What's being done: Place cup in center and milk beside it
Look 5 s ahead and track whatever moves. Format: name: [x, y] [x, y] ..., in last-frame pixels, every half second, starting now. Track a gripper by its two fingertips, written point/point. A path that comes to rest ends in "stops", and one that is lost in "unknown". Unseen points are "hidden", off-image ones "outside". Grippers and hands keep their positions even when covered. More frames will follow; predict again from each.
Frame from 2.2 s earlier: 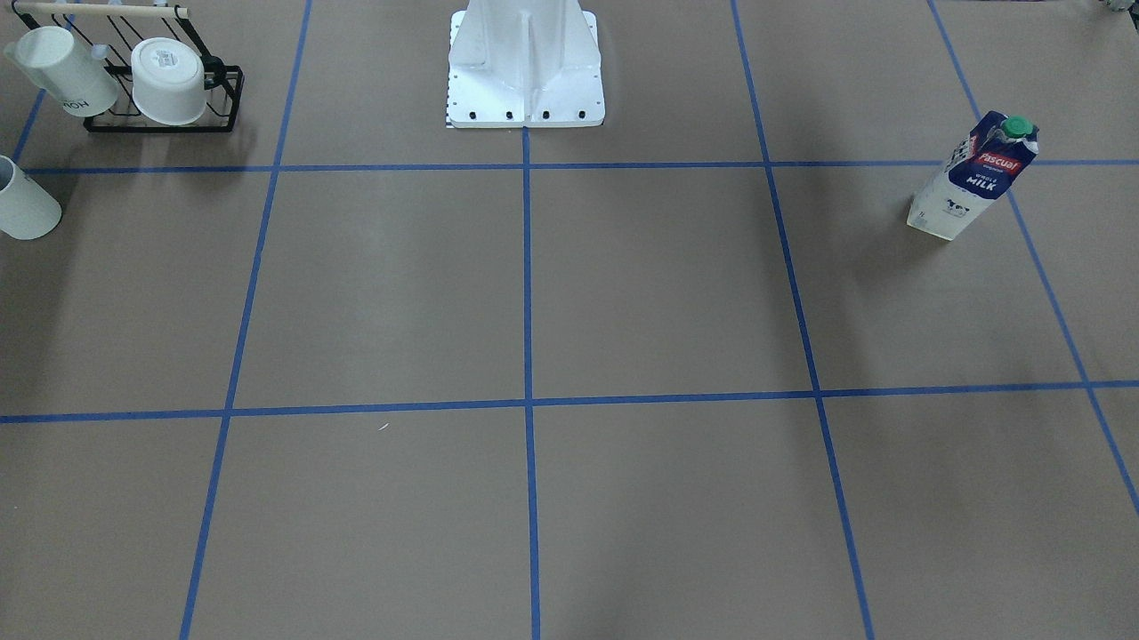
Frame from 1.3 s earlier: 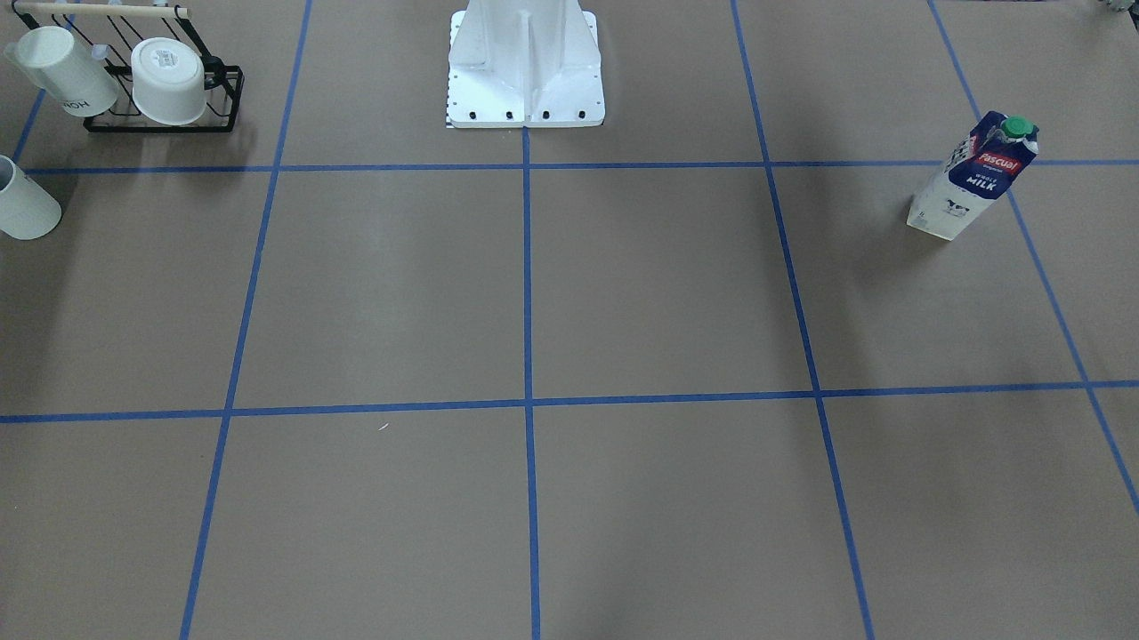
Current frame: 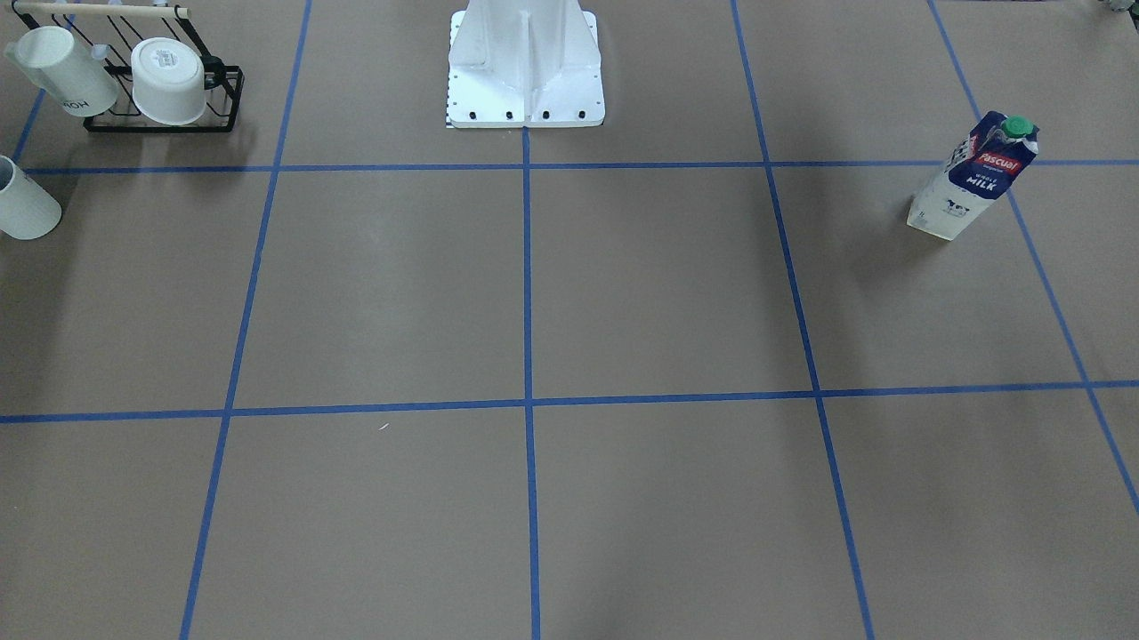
white mug: [20, 197] [20, 197] [20, 197] [20, 197] [20, 197] [20, 197] [20, 197] [20, 197] [28, 235] [39, 288] [82, 335]
robot's right gripper: outside outside outside outside outside outside outside outside outside outside [47, 341]/[43, 342]

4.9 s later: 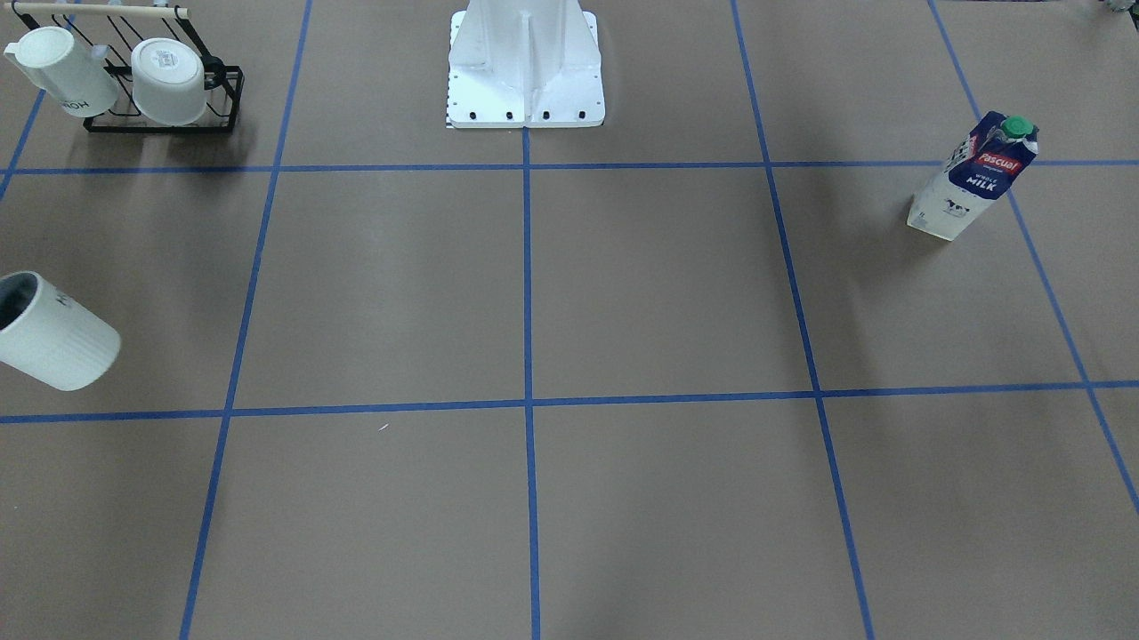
white mug: [48, 331] [216, 351] [384, 371] [517, 389] stops
robot's left gripper: outside outside outside outside outside outside outside/[1081, 137] [1068, 127]/[1002, 112] [1048, 132]/[982, 116] [1055, 138]/[988, 123] [1053, 148]/[986, 134]
robot's right gripper: outside [277, 351]/[273, 352] [445, 388]/[441, 389] [483, 384]/[480, 385] [491, 389]/[456, 398] [468, 383]/[392, 397] [342, 384]/[260, 393] [285, 386]/[202, 393] stops

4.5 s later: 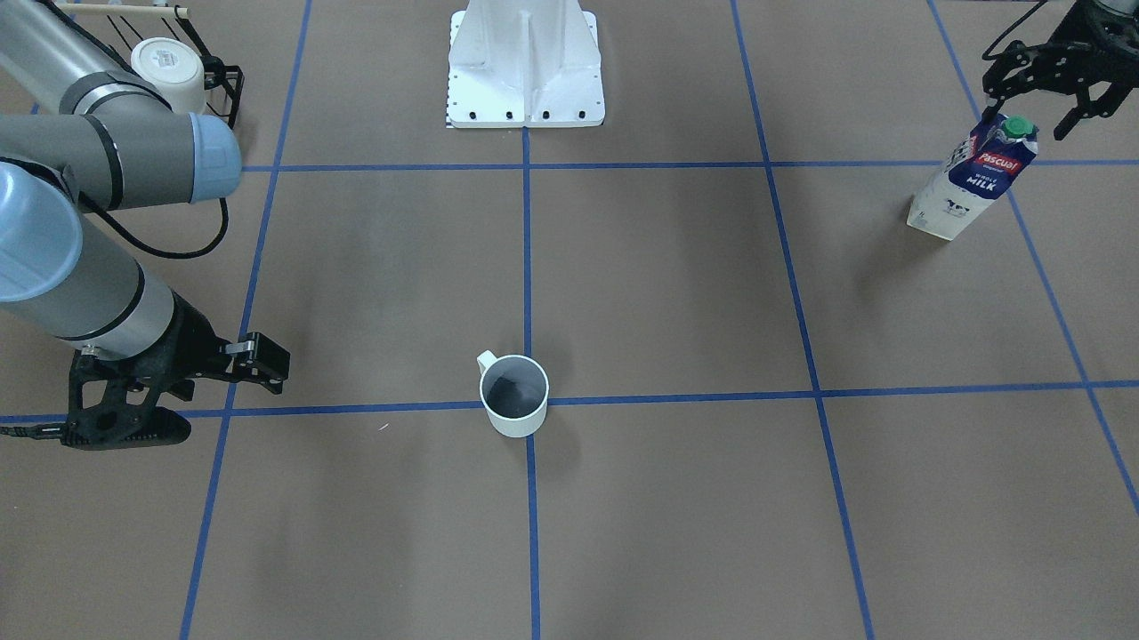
blue and white milk carton: [972, 176] [972, 176] [972, 176] [970, 176] [967, 177] [953, 185] [938, 193] [853, 242] [755, 299] [659, 354] [633, 357]
robot's left gripper: [1055, 138]/[987, 123] [1053, 148]/[987, 133] [1036, 157]/[972, 141] [1026, 158]/[964, 141] [1007, 157]/[967, 145] [988, 148]/[957, 137] [979, 168]/[945, 157] [933, 195]/[894, 189] [799, 270]/[760, 270] [688, 328]/[649, 332] [619, 347]/[581, 351]
robot's right gripper: [276, 386]/[193, 393] [277, 385]/[195, 392] [277, 385]/[194, 392] [278, 385]/[196, 392] [281, 384]/[200, 390] [284, 383]/[202, 390] [281, 382]/[200, 389] [270, 377]/[190, 384] [261, 371]/[181, 377] stops

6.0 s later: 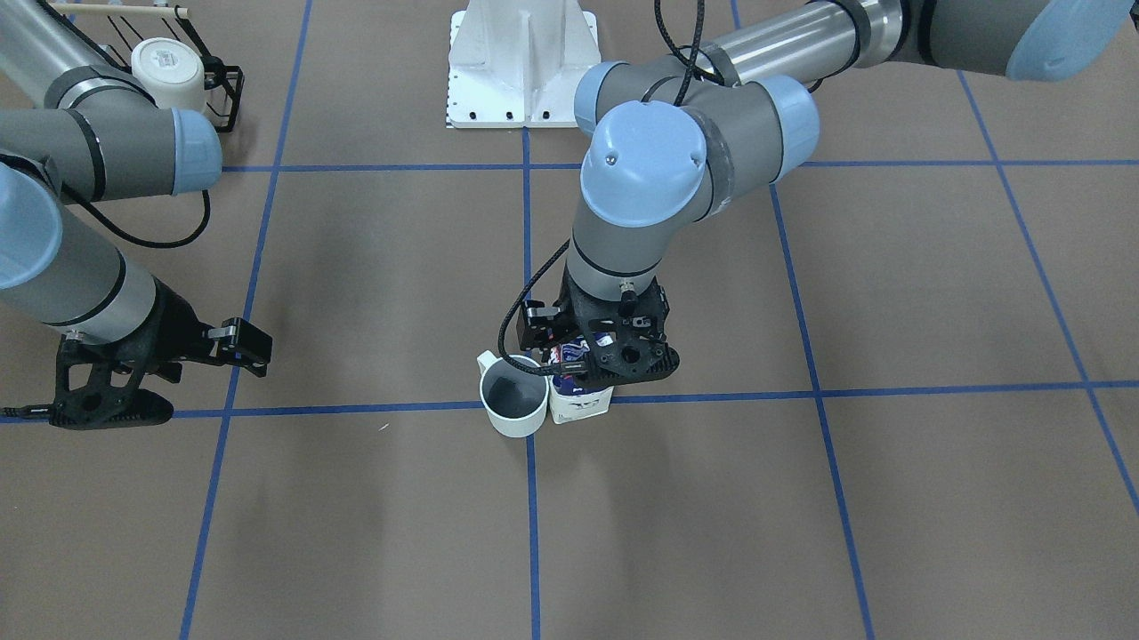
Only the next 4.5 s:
robot's left gripper: [616, 348]/[548, 356] [648, 325]/[568, 333] [802, 255]/[728, 256] [927, 272]/[860, 284] [1119, 282]/[1046, 289] outside outside stops
robot's right gripper: [259, 369]/[180, 375] [249, 374]/[169, 379] [185, 390]/[103, 389] [31, 396]/outside outside outside outside outside outside outside

